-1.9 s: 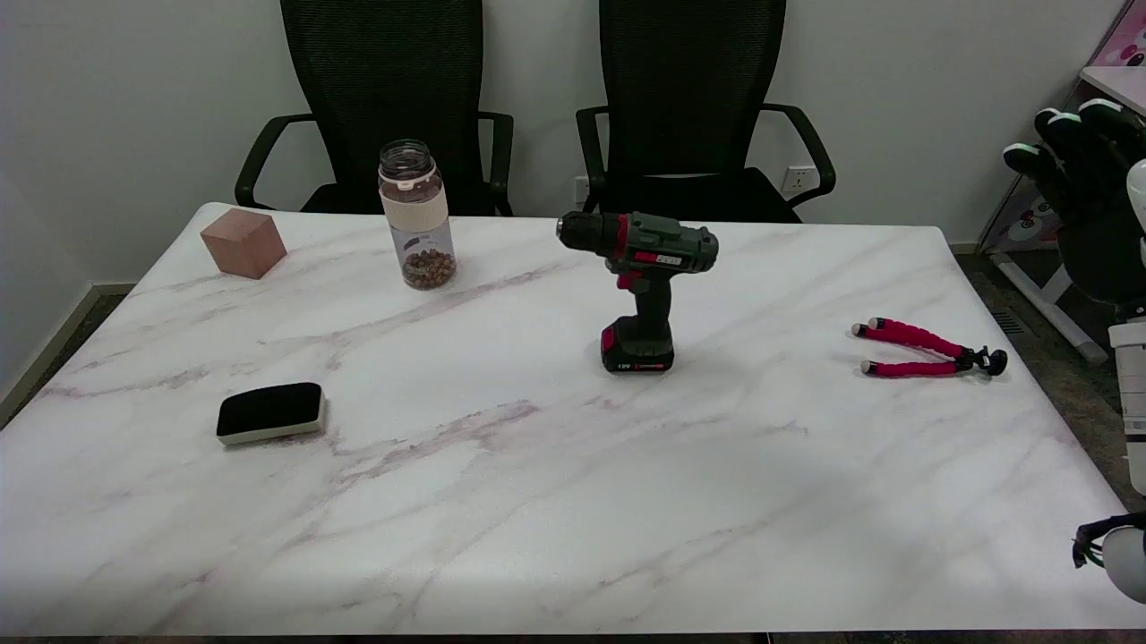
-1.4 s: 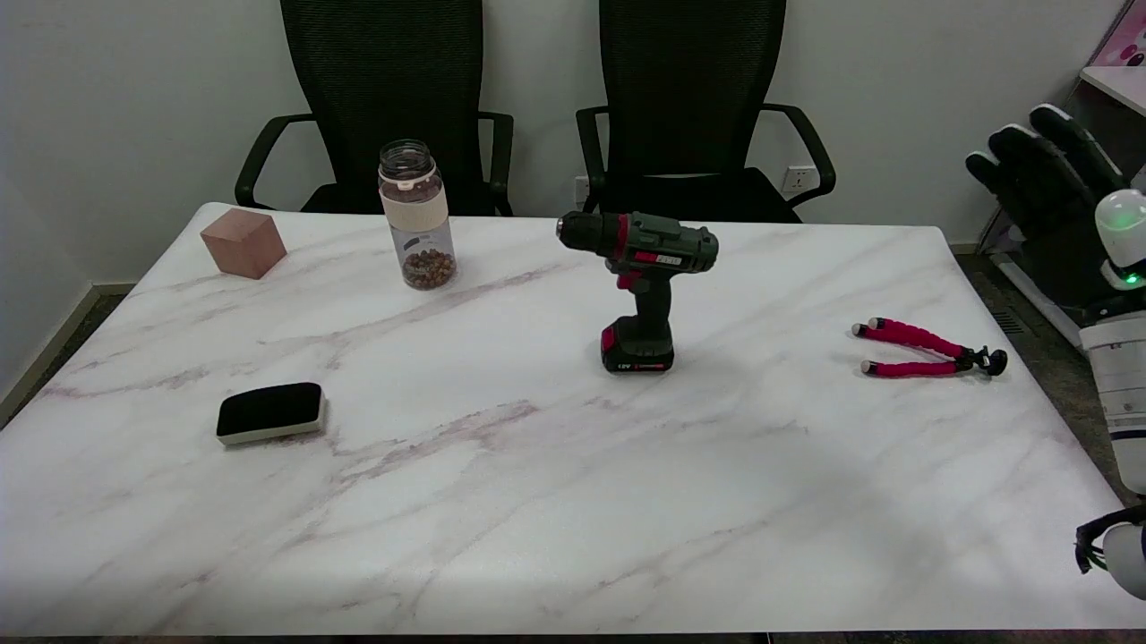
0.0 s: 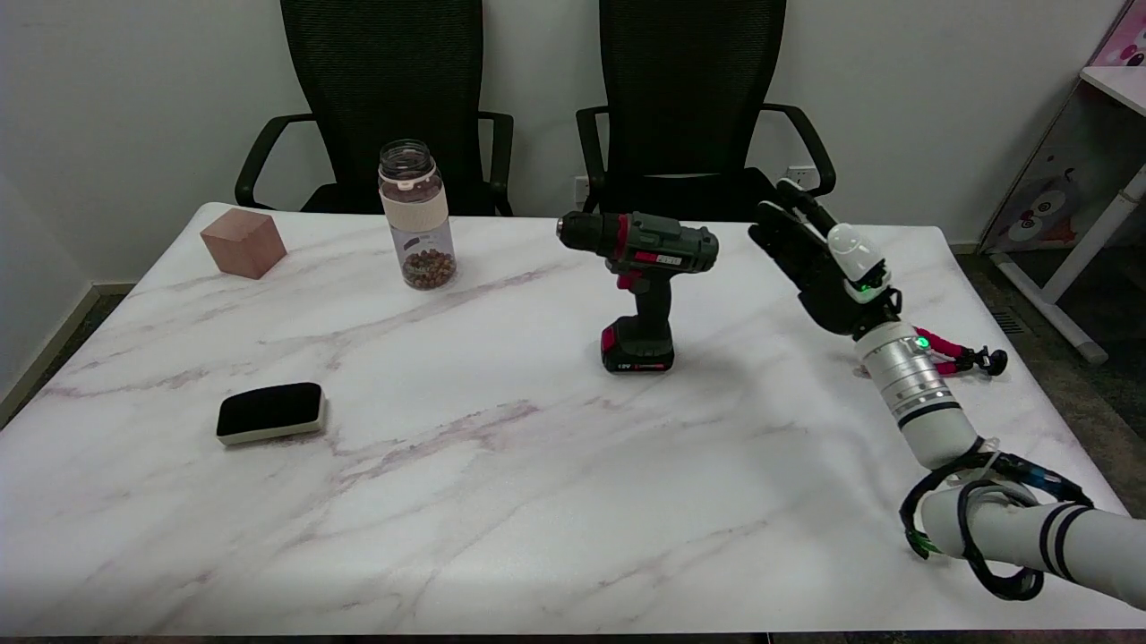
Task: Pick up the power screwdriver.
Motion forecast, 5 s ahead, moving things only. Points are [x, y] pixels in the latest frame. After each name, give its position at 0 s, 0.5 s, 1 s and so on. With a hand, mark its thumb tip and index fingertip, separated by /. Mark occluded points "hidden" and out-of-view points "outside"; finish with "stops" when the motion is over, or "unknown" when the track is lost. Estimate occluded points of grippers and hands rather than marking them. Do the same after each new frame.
black and white robot hand: [840, 234]/[784, 186] [792, 244]/[743, 199] [745, 254]/[702, 211] [724, 264]/[684, 222] [703, 274]/[666, 234] [682, 284]/[648, 245] [670, 283]/[636, 251] [658, 281]/[624, 256] [649, 283]/[611, 268] [646, 284]/[612, 280] [642, 282]/[609, 284]

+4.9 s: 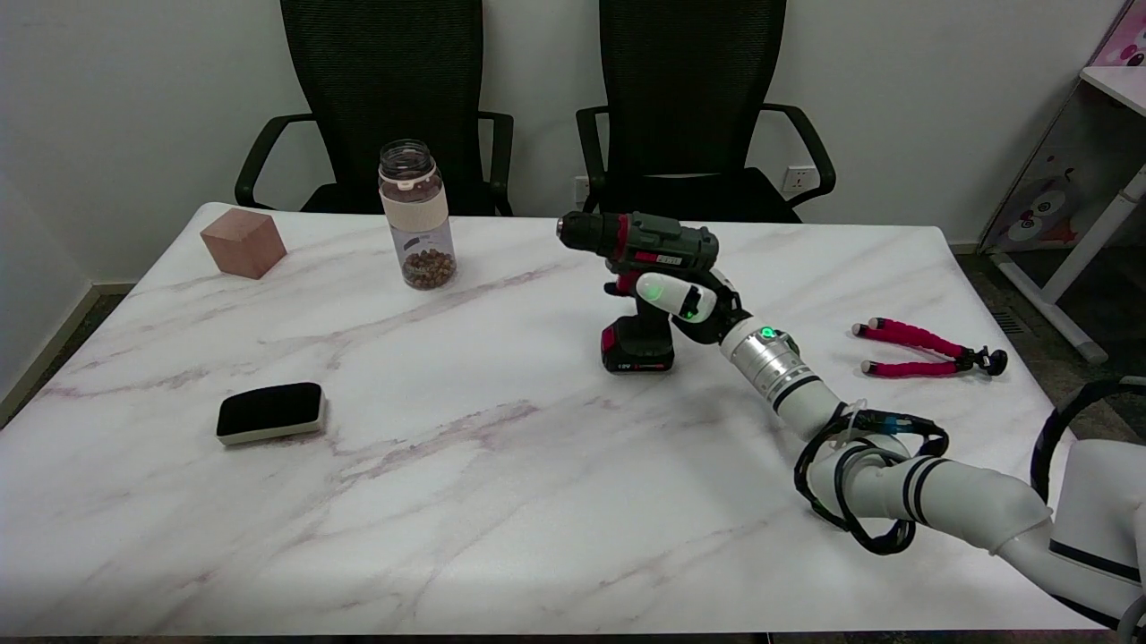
green and red power screwdriver: [639, 286] [639, 286] [639, 286] [642, 286] [646, 286] [648, 286] [648, 285] [648, 283] [651, 282] [656, 278] [657, 261]
black and white robot hand: [643, 283]/[609, 286] [639, 279]/[610, 275] [636, 276]/[611, 265] [634, 275]/[611, 263] [633, 274]/[611, 262] [632, 274]/[611, 262] [631, 272]/[614, 261] [628, 268]/[620, 258] [626, 264]/[623, 255] [625, 250]/[627, 245] [628, 233]/[627, 229]

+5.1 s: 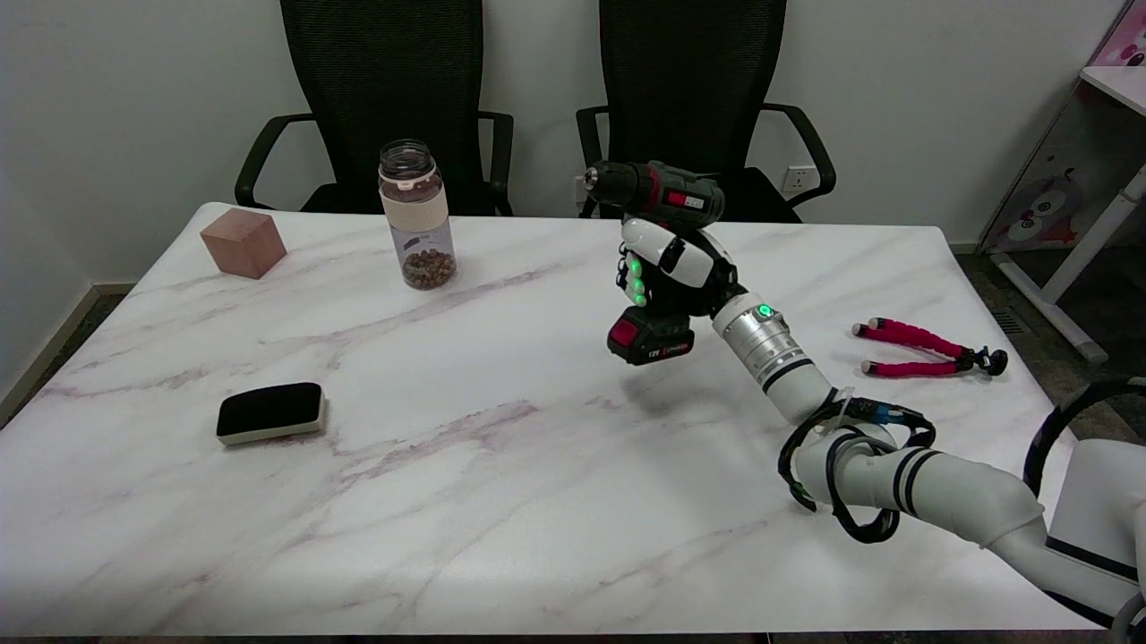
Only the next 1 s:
green and red power screwdriver: [657, 258] [659, 235] [661, 216]
black and white robot hand: [628, 229]/[627, 225] [631, 207]/[631, 205] [634, 190]/[634, 188]

